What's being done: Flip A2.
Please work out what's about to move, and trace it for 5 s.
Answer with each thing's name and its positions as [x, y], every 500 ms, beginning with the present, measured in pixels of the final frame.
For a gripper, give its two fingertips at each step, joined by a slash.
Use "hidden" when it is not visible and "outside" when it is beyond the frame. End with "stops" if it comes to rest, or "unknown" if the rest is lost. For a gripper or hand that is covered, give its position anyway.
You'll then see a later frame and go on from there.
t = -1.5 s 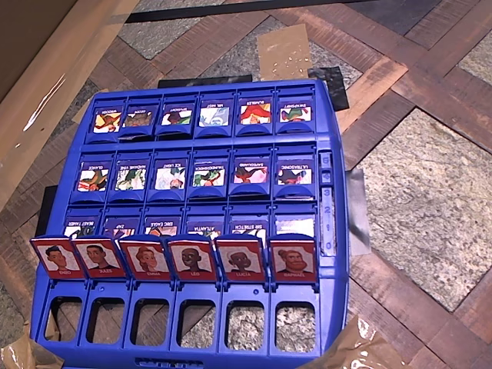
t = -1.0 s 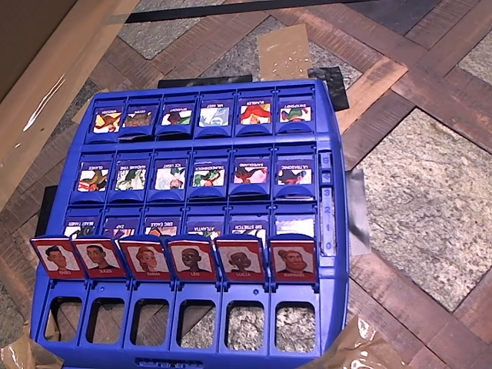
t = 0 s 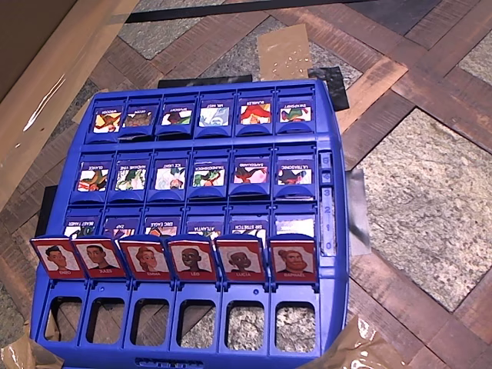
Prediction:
Emma character flip tile: [146, 259] [146, 259] [146, 259] [146, 259] [146, 259] [146, 259] [146, 259] [146, 259] [146, 259] [146, 259] [150, 316]
red robot gripper: outside outside outside outside outside outside outside [134, 165]/[126, 157] [142, 208]/[135, 200] [142, 231]/[135, 223] [139, 275]/[133, 268]

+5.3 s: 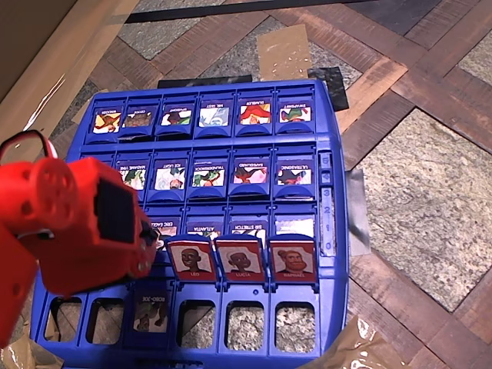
red robot gripper: [138, 264]/[131, 256] [90, 193]/[83, 184] [61, 151]/[54, 141] outside outside outside outside outside outside outside outside

